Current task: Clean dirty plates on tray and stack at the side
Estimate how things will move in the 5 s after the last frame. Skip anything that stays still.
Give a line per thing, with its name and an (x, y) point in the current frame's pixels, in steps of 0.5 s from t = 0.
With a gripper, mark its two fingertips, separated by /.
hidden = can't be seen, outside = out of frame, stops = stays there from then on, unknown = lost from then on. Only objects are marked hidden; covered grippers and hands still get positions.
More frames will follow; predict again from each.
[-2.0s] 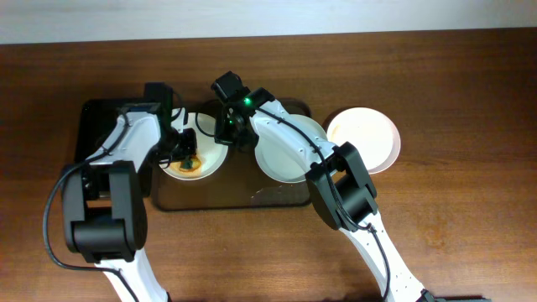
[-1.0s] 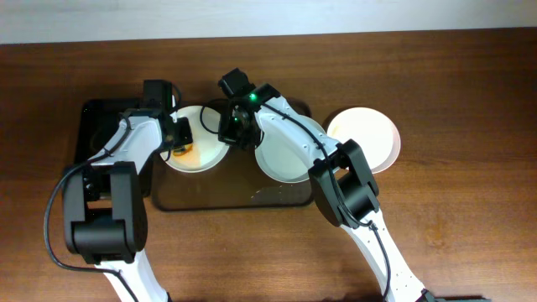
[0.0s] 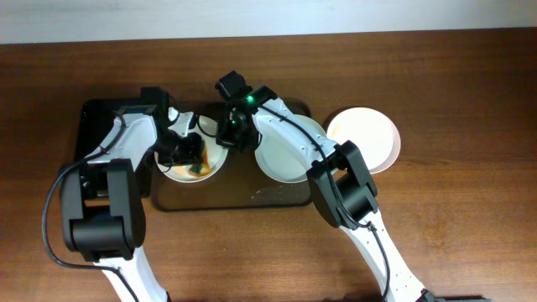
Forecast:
yellow and green sponge: (200, 163) (194, 148) (188, 134) (163, 94) (157, 96) (156, 101) stops
cream white plate: (191, 149) (192, 146) (193, 143) (217, 137) (230, 97) (237, 86) (351, 122) (365, 137) stops
pale blue plate: (291, 148) (291, 148) (291, 148) (291, 148) (291, 148) (291, 148) (291, 148) (291, 148) (291, 148) (265, 159) (250, 155)
robot's left gripper: (201, 161)/(201, 161) (178, 151)/(178, 151) (187, 135)/(187, 135) (162, 97)/(162, 97) (158, 99)/(158, 99) (155, 103)/(155, 103) stops
robot's right gripper: (226, 147)/(226, 147) (227, 146)/(228, 146) (228, 147)/(228, 147) (253, 132)/(253, 132) (260, 101)/(260, 101) (271, 91)/(271, 90) (417, 129)/(418, 129) (360, 142)/(381, 151) (316, 159)/(328, 163) (295, 165)/(295, 165) (274, 161)/(293, 165)

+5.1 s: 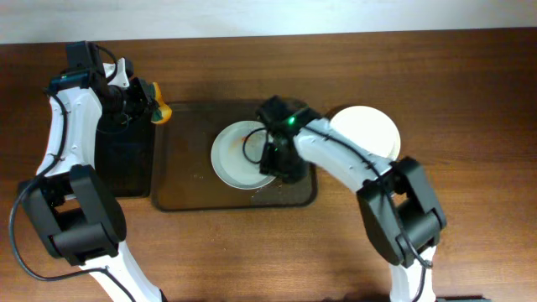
yellow and green sponge: (159, 103) (159, 103) (169, 104) (185, 111) (201, 119) (211, 135) (217, 148) (228, 135) (238, 138) (227, 146) (222, 136)
pale blue plate: (248, 154) (229, 161) (224, 163) (226, 157) (229, 150) (230, 151) (230, 152) (233, 139) (229, 145) (226, 151) (223, 154)
robot's left gripper: (157, 106)/(157, 106) (157, 106)/(157, 106) (170, 107)/(170, 107) (178, 108)/(178, 108) (181, 113)/(181, 113) (220, 137)/(220, 137) (218, 170)/(218, 170) (215, 129)/(215, 129) (238, 139)/(238, 139) (231, 129)/(231, 129) (208, 165)/(208, 165)
robot's right gripper: (267, 173)/(284, 177) (263, 165)/(264, 165) (251, 155)/(266, 155) (254, 165)/(262, 166) (261, 152)/(261, 152) (264, 149)/(264, 149) (264, 150)/(264, 150) (265, 146)/(266, 146) (264, 147)/(264, 147) (264, 147)/(264, 147) (260, 153)/(260, 153)

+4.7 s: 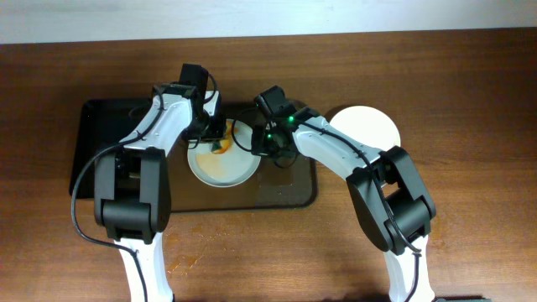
yellow and green sponge: (222, 138) (222, 135) (220, 135) (206, 147) (201, 154) (211, 154) (196, 92) (204, 97) (205, 103) (205, 105) (159, 115)
pale blue plate: (224, 154) (223, 154) (221, 155) (219, 160) (217, 163) (217, 163) (243, 151) (266, 107) (270, 108) (324, 119) (362, 134)
robot's left gripper: (218, 139)/(218, 139) (210, 155)/(210, 155) (210, 140)/(210, 140) (228, 142)/(228, 142) (207, 167)/(207, 167) (201, 153)/(201, 153) (195, 94)/(195, 94) (204, 98)/(204, 98) (206, 105)/(206, 105) (206, 106)/(206, 106) (159, 104)/(159, 104)
robot's right gripper: (261, 149)/(261, 149) (256, 163)/(259, 163) (255, 164)/(255, 164) (254, 165)/(254, 165) (253, 166)/(253, 166) (253, 166)/(253, 166) (280, 148)/(281, 148) (298, 117)/(299, 117) (299, 113)/(299, 113) (356, 115)/(357, 116) (396, 139)/(407, 144)

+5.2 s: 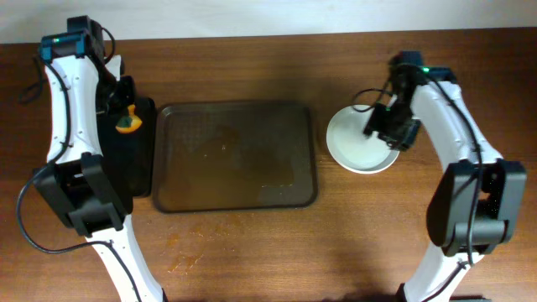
yellow and green sponge: (128, 121) (123, 149) stops
robot's left gripper: (129, 114)/(129, 114) (110, 148)/(128, 143) (129, 88)/(164, 75) (130, 88)/(165, 75) (130, 88)/(166, 75) (130, 88)/(166, 75) (127, 90)/(163, 77) (73, 30)/(133, 38) (108, 151)/(163, 158) (128, 189)/(175, 194) (128, 189)/(175, 194)
robot's right gripper: (365, 136)/(386, 145) (300, 129)/(326, 131) (367, 92)/(424, 97) (438, 102)/(507, 116) (400, 157)/(450, 158) (378, 181)/(420, 181) stops

